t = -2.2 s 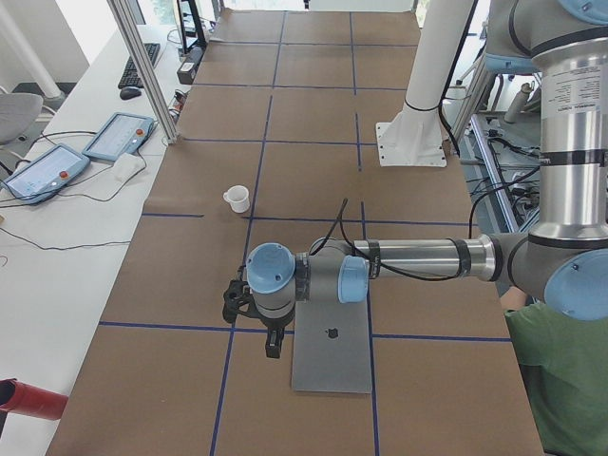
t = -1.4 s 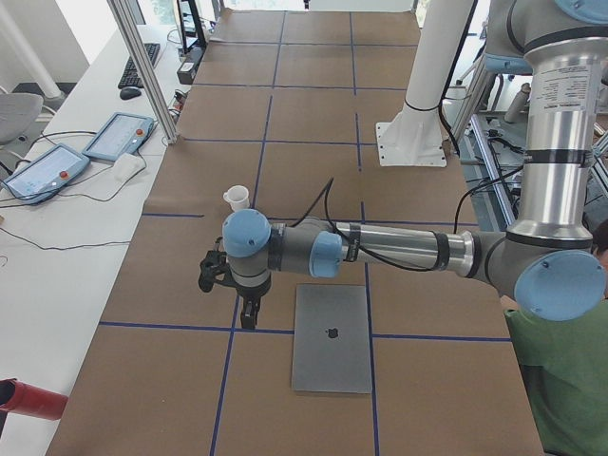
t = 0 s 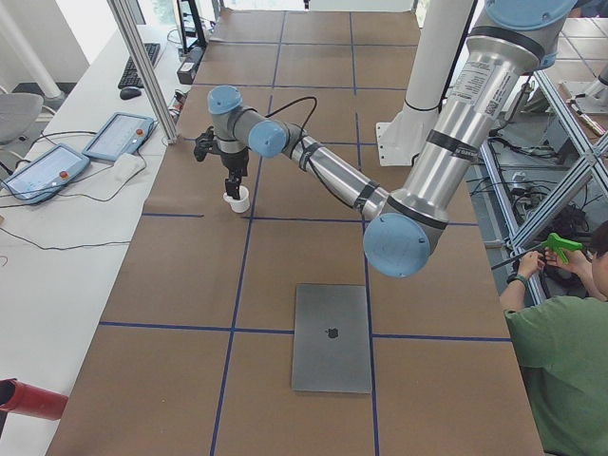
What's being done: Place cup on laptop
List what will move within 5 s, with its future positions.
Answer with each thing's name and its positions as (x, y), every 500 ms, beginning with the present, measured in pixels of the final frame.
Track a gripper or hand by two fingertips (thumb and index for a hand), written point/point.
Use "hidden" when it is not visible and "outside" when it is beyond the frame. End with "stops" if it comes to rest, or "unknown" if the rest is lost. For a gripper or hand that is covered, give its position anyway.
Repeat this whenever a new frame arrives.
white cup: (237, 199) (237, 199) (237, 199) (237, 199) (239, 198) (240, 198) (236, 195) (242, 205) (278, 243) (315, 281) (330, 319)
robot gripper: (235, 199)/(232, 196) (215, 197)/(210, 194) (212, 199)/(206, 196) (219, 204)/(213, 201) (222, 203)/(217, 200) (225, 201)/(222, 199) (222, 198)/(219, 196) (228, 209)/(226, 207) (262, 250)/(262, 247) (297, 290)/(298, 287) (312, 332)/(313, 328)
human hand on the left: (543, 261)/(542, 253) (543, 261)/(540, 251) (543, 261)/(540, 251) (543, 261)/(541, 252) (543, 262)/(540, 252) (543, 262)/(540, 253) (539, 259)/(536, 250) (535, 255)/(532, 246) outside outside outside
human hand on the right: (561, 249)/(547, 251) (565, 245)/(551, 250) (568, 243)/(552, 248) (568, 240)/(552, 246) (564, 241)/(547, 243) (559, 241)/(542, 240) (552, 252)/(536, 252) (545, 266)/(531, 271) outside outside outside

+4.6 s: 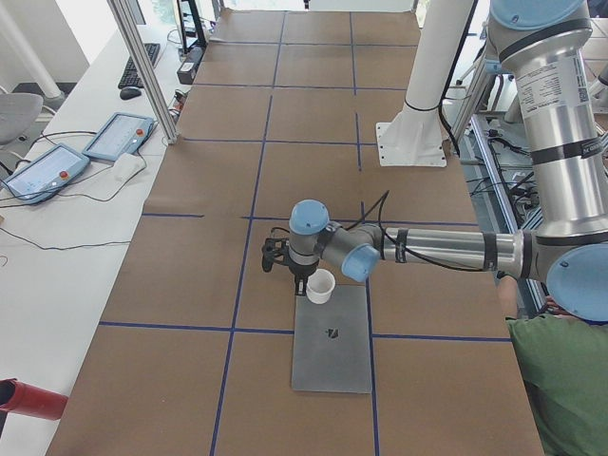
white cup: (319, 286) (331, 324) (332, 329) stops
robot gripper: (301, 295)/(302, 292) (314, 338)/(315, 333) (315, 346)/(316, 339) (314, 349)/(316, 341) (284, 346)/(287, 338) (253, 343)/(257, 335) (244, 343)/(247, 336) (260, 348)/(262, 341) (275, 353)/(277, 347) stops

